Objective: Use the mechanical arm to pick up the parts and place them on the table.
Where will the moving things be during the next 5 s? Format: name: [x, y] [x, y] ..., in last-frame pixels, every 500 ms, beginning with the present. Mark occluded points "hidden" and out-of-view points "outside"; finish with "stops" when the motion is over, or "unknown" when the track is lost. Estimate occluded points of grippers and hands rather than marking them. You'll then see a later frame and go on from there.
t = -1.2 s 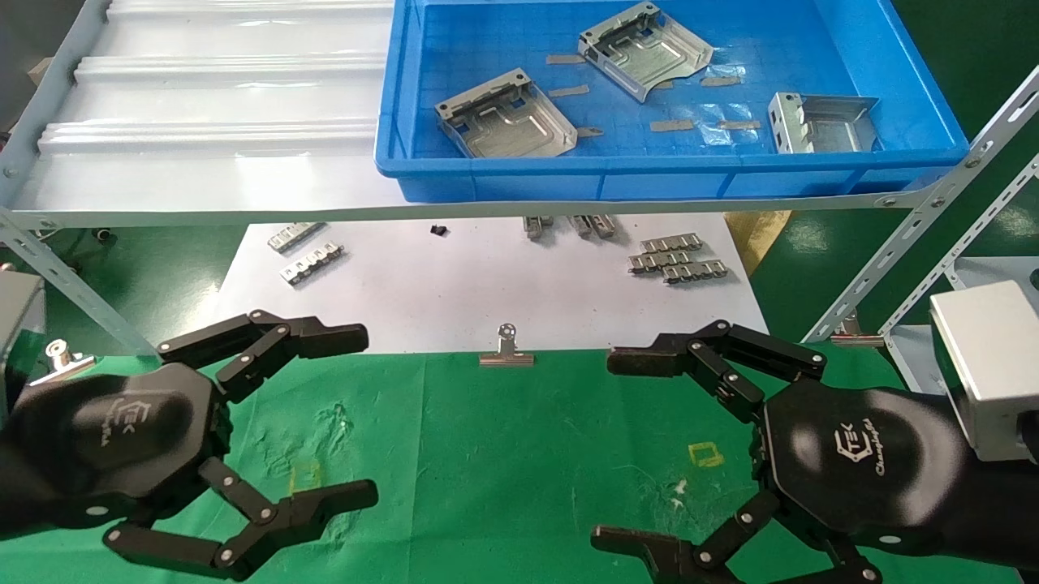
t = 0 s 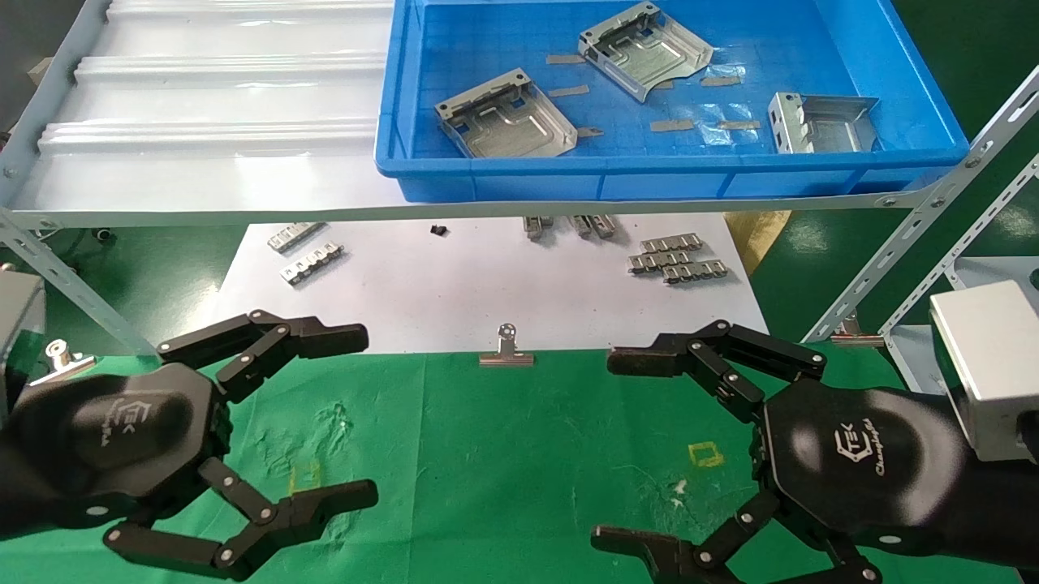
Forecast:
silver metal bracket: [644, 50] [644, 50] [644, 50] [644, 50] [644, 50] [644, 50] [644, 50] [644, 50] [647, 49] [633, 15] [596, 57]
robot's left gripper: [329, 416] [335, 415] [348, 413] [355, 412] [355, 412] [355, 412] [355, 412] [349, 413] [336, 415] stops
robot's right gripper: [644, 460] [644, 460] [644, 461] [649, 429] [652, 101] [656, 39] [625, 64] [621, 66] [617, 78] [605, 45] [585, 110]

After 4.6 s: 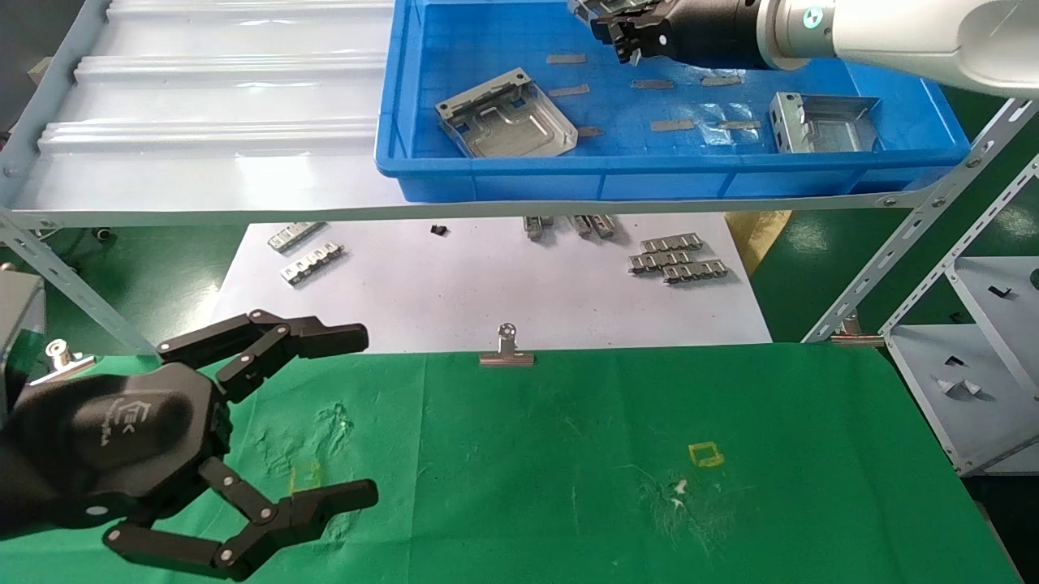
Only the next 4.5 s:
silver metal bracket: [630, 6] [588, 70] [608, 199] [628, 328] [678, 424] [705, 445] [711, 439] stops
robot's right gripper: [600, 34] [586, 151] [609, 217] [653, 387] [718, 477] [736, 475] [744, 475] [713, 446] [704, 435] [644, 458]

